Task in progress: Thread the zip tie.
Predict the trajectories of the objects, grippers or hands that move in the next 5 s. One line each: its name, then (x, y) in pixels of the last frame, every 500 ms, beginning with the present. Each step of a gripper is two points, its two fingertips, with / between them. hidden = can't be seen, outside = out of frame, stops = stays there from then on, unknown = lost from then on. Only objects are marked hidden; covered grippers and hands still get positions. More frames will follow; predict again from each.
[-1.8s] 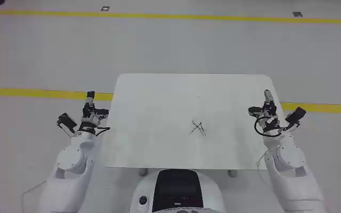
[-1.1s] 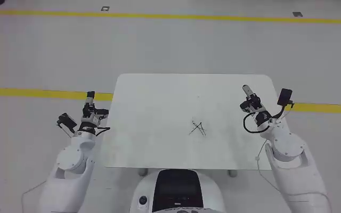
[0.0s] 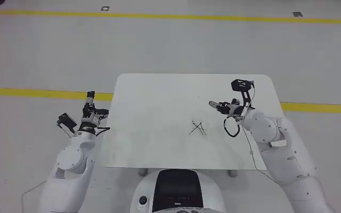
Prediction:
robot's right gripper: (208, 103)/(232, 104) (194, 121)/(219, 113) (192, 124)/(216, 111) (187, 127)/(208, 111) (186, 127)/(208, 111) (180, 130)/(204, 117) (181, 130)/(205, 119) (184, 131)/(208, 119) (183, 132)/(207, 120) (183, 131)/(206, 119) (188, 129)/(205, 121)

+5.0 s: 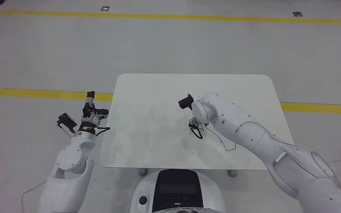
robot's right gripper: (188, 129)/(205, 121) (194, 127)/(202, 123) (194, 126)/(201, 123) (194, 127)/(199, 124) (193, 126)/(199, 124) (193, 125)/(199, 122) (195, 124)/(198, 123) (195, 125)/(198, 124) (196, 123)/(196, 123) stops

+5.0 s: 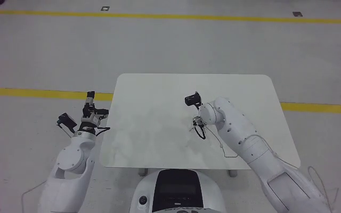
black zip tie: (198, 124) (198, 121) (197, 119) (193, 113) (188, 107) (184, 101) (185, 94) (185, 88) (185, 84) (183, 84) (182, 83)
robot's left gripper: (103, 110)/(90, 92) (103, 110)/(90, 92) (103, 110)/(90, 92) (103, 110)/(90, 92) (103, 110)/(90, 92) (103, 110)/(90, 92) (103, 110)/(90, 92) (103, 110)/(90, 92) (103, 110)/(90, 92) (103, 109)/(92, 91) (97, 106)/(109, 98)
robot's right gripper: (198, 122)/(198, 122) (196, 119)/(196, 119) (194, 117)/(195, 117) (190, 109)/(190, 109) (186, 105)/(186, 106) (184, 97)/(184, 98) (183, 89)/(183, 90) (185, 86)/(185, 86) (187, 80)/(187, 80) (186, 81)/(187, 81) (182, 81)/(182, 81)

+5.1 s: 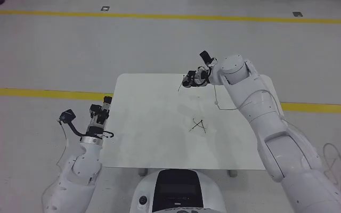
black zip tie: (181, 83) (178, 87) (174, 90) (171, 91) (169, 91) (167, 91) (162, 91) (157, 92) stops
robot's left gripper: (98, 106)/(109, 98) (103, 104)/(130, 110) (110, 104)/(140, 118) (112, 101)/(143, 118) (121, 99)/(145, 119) (123, 97)/(146, 119) (136, 94)/(152, 118) (138, 92)/(154, 116) (138, 88)/(152, 112) (139, 88)/(153, 112) (149, 96)/(152, 101)
robot's right gripper: (182, 81)/(182, 81) (180, 82)/(180, 83) (175, 87)/(175, 88) (171, 90)/(171, 90) (169, 89)/(169, 89) (168, 88)/(168, 88) (161, 88)/(161, 88) (158, 89)/(158, 89) stops

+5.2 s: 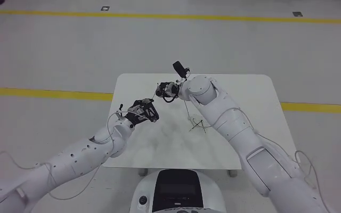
black zip tie: (155, 92) (155, 92) (153, 93) (152, 95) (148, 94) (142, 91) (136, 89) (134, 91) stops
robot's left gripper: (150, 98)/(150, 98) (146, 92)/(153, 103) (149, 95)/(152, 100) (147, 96)/(147, 96) (143, 96)/(143, 97) (136, 91)/(136, 92) (129, 91)/(129, 91) (128, 93)/(128, 93) (127, 94)/(127, 94) (124, 96)/(124, 96) (124, 96)/(125, 96)
robot's right gripper: (156, 89)/(156, 89) (156, 89)/(156, 89) (154, 90)/(154, 91) (154, 86)/(159, 91) (158, 74)/(173, 93) stops

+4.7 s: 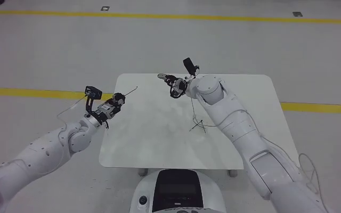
black zip tie: (129, 93) (134, 92) (137, 91) (137, 91) (137, 91) (137, 91) (145, 91) (165, 94) (176, 103) (176, 110) (173, 114)
robot's left gripper: (124, 96)/(124, 96) (126, 93)/(126, 94) (131, 94)/(131, 94) (131, 94)/(131, 94) (131, 94)/(131, 94) (131, 94)/(131, 94) (139, 93)/(139, 94) (159, 96)/(159, 96) (171, 104)/(171, 104) (170, 112)/(170, 112) (166, 114)/(166, 114)
robot's right gripper: (158, 74)/(173, 93) (158, 74)/(173, 93) (158, 74)/(173, 92) (177, 70)/(189, 88) (184, 72)/(195, 89) (206, 73)/(213, 89) (210, 71)/(216, 88) stops

